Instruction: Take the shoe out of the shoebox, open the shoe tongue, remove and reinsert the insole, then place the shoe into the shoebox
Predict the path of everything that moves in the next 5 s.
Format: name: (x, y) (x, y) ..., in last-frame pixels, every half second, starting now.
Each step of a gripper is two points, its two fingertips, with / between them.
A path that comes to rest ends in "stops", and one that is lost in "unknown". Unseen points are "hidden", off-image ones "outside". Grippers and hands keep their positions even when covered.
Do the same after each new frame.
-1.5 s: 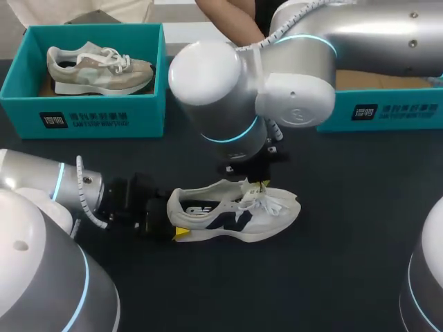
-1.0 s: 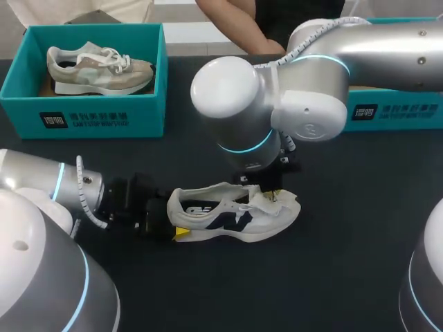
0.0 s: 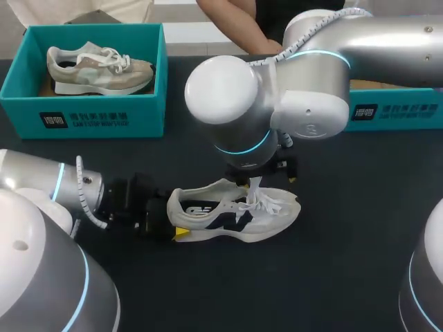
robot's right gripper: (251, 187)/(287, 182) (222, 168)/(258, 152) (200, 178)/(226, 148) (200, 183)/(217, 149) (214, 197)/(219, 177) (211, 191)/(211, 191) (207, 205)/(207, 205) (209, 207)/(209, 201) (209, 218)/(210, 205) (211, 217)/(211, 216) (213, 207)/(213, 207)

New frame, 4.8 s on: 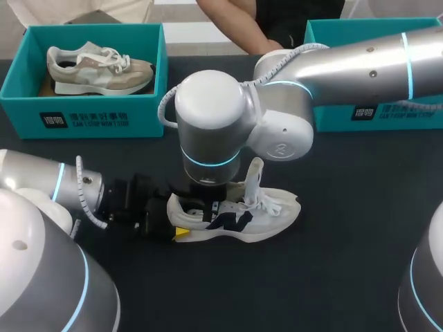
black insole with white logo: (231, 212) (229, 207) (228, 202) (226, 198) (217, 199) (208, 199) stops
robot's right gripper: (212, 214)/(212, 214) (220, 200)/(220, 200) (215, 191)/(215, 191) (216, 182)/(216, 182) (196, 186)/(196, 186) (190, 193)/(192, 185) (198, 198)/(201, 175) (195, 206)/(194, 189) (191, 204)/(192, 188) (197, 200)/(193, 190) (193, 202)/(190, 198)

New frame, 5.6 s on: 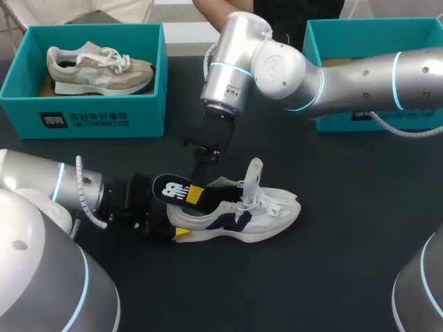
black insole with white logo: (208, 199) (203, 192) (198, 175) (192, 158) (181, 135) (201, 120) (219, 116) (229, 114) (247, 124) (251, 142) (244, 151)
robot's right gripper: (191, 206)/(189, 205) (175, 188)/(175, 188) (169, 153)/(169, 153) (171, 151)/(171, 151) (158, 114)/(159, 114) (175, 94)/(175, 95) (198, 91)/(198, 91) (211, 82)/(211, 82) (227, 90)/(227, 91) (235, 104)/(234, 105) (231, 112)/(231, 112)

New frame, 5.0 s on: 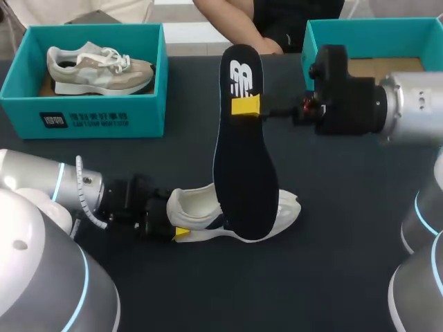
black insole with white logo: (244, 151) (243, 141) (239, 127) (237, 123) stops
robot's left gripper: (187, 208)/(188, 234) (187, 208)/(188, 234) (187, 208)/(188, 234) (187, 207)/(187, 237) (178, 207)/(180, 237) (166, 200)/(166, 231) (167, 194)/(170, 223) (173, 184)/(175, 211) (183, 185)/(184, 214) (187, 184)/(188, 214) (187, 185)/(189, 215)
robot's right gripper: (231, 112)/(231, 112) (228, 105)/(228, 106) (221, 92)/(221, 92) (219, 88)/(219, 88) stops

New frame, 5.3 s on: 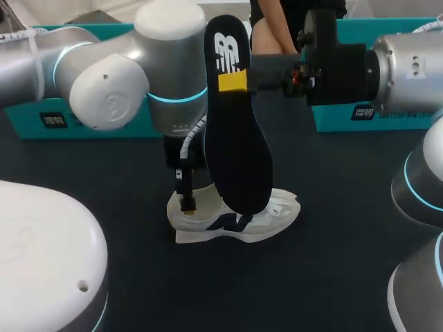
white sneaker with navy logo: (234, 210) (234, 210) (234, 210) (234, 210) (234, 210) (233, 206) (214, 195) (213, 189) (215, 183) (224, 194) (225, 203)
robot's left gripper: (187, 185)/(189, 215) (190, 177)/(192, 207) (203, 172)/(207, 199) (218, 183)/(221, 203) (223, 194)/(224, 203) (224, 198)/(224, 199) (208, 184)/(207, 185) (206, 184)/(205, 184) (219, 175)/(218, 175) (231, 186)/(230, 185) (233, 196)/(231, 195)

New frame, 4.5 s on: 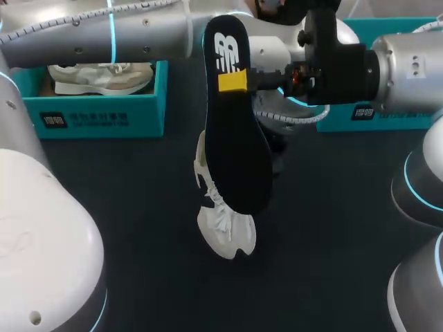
white sneaker with navy logo: (224, 194) (225, 203) (225, 207) stops
black insole with white logo: (237, 123) (237, 123) (237, 123) (237, 123) (237, 123) (242, 116) (247, 109) (252, 102) (253, 98) (249, 105) (239, 119)
robot's left gripper: (231, 186)/(230, 185) (233, 196)/(231, 195) (246, 195)/(228, 190) (249, 156)/(214, 156) (220, 147)/(182, 148) (209, 146)/(169, 148) (210, 152)/(173, 161) (200, 123)/(167, 142) (191, 107)/(168, 134) (182, 108)/(174, 138) (176, 111)/(181, 140)
robot's right gripper: (218, 88)/(218, 88) (218, 88)/(218, 88) (218, 88)/(218, 88) (218, 88)/(218, 88) (218, 88)/(218, 88) (218, 88)/(218, 88) (224, 79)/(224, 80) (236, 62)/(236, 63) (234, 60)/(234, 61) (235, 62)/(235, 63) (225, 87)/(225, 88)

